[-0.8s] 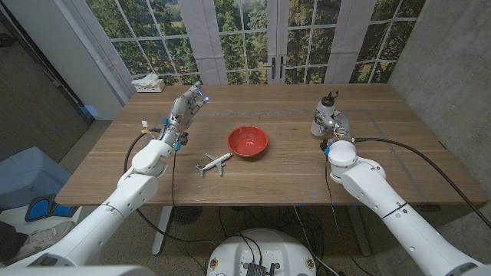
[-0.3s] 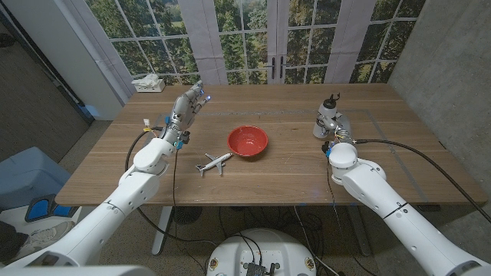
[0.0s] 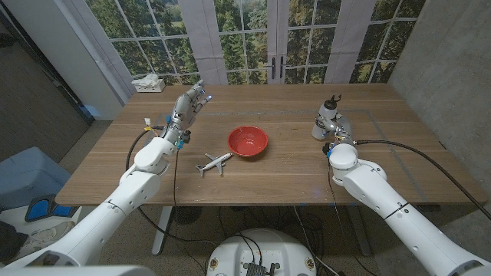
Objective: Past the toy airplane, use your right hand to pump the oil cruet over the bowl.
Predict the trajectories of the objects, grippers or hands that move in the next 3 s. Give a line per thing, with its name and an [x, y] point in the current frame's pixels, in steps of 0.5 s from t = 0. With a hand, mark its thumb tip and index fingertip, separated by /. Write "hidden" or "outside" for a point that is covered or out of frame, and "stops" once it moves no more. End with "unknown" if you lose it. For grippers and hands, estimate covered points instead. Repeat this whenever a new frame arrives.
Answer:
right robot hand: [318, 119]/[322, 114] [318, 120]/[329, 113] [317, 121]/[333, 112] [322, 112]/[343, 113] [338, 103]/[349, 110] [353, 95]/[351, 105] [356, 92]/[352, 103]

